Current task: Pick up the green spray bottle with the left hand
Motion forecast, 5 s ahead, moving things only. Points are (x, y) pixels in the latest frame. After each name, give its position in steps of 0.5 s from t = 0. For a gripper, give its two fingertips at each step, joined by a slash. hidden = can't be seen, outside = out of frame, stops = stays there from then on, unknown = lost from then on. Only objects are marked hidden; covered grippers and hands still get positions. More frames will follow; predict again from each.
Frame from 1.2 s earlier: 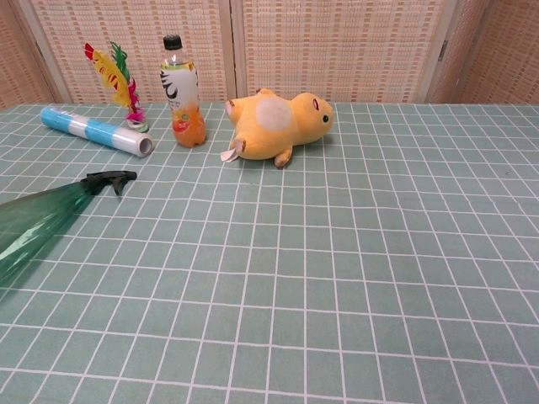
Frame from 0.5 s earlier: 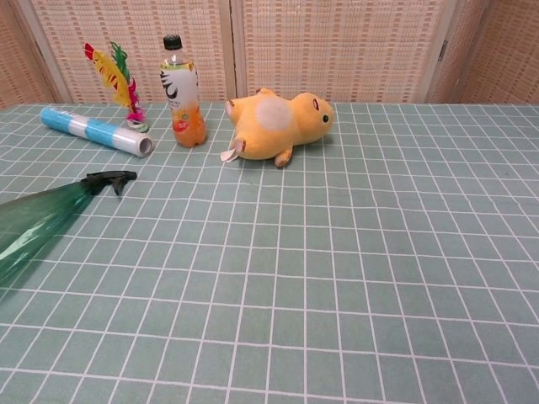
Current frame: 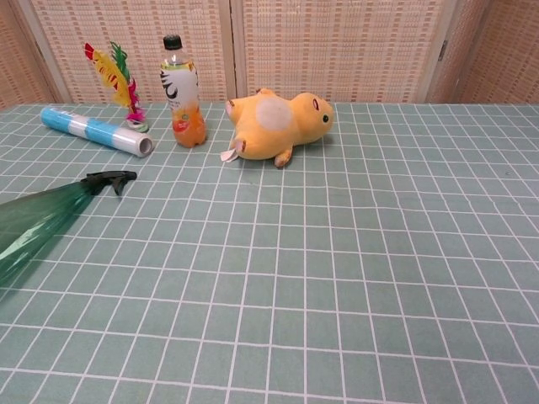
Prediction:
green spray bottle: (44, 221) (44, 221) (44, 221) (44, 221) (44, 221) (44, 221) (44, 221) (44, 221) (44, 221) (44, 220) (40, 209)
left gripper: outside (7, 156)/(0, 139) (58, 142)/(32, 120) (97, 176)/(66, 156) (91, 170)/(56, 162) (66, 184)/(40, 164) (65, 197)/(46, 171) (74, 207)/(60, 177) (76, 212)/(63, 183) (72, 212)/(62, 190) (67, 197)/(56, 178)

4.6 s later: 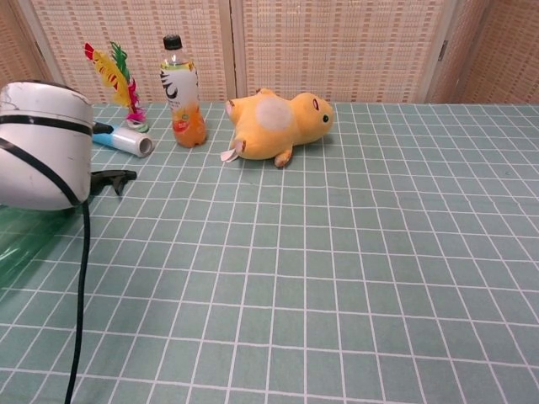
green spray bottle: (44, 220) (40, 206) (26, 179) (16, 146) (18, 134) (33, 134) (41, 134) (42, 146) (42, 149) (46, 143) (47, 141)
left gripper: (72, 211)/(62, 191) (66, 194)/(54, 174) (29, 153)/(24, 134) (0, 109)/(0, 89) (0, 93)/(0, 73) (9, 84)/(0, 66) (23, 88)/(4, 73) (32, 106)/(11, 92) (28, 110)/(8, 96) (26, 119)/(4, 97) (15, 120)/(1, 94)

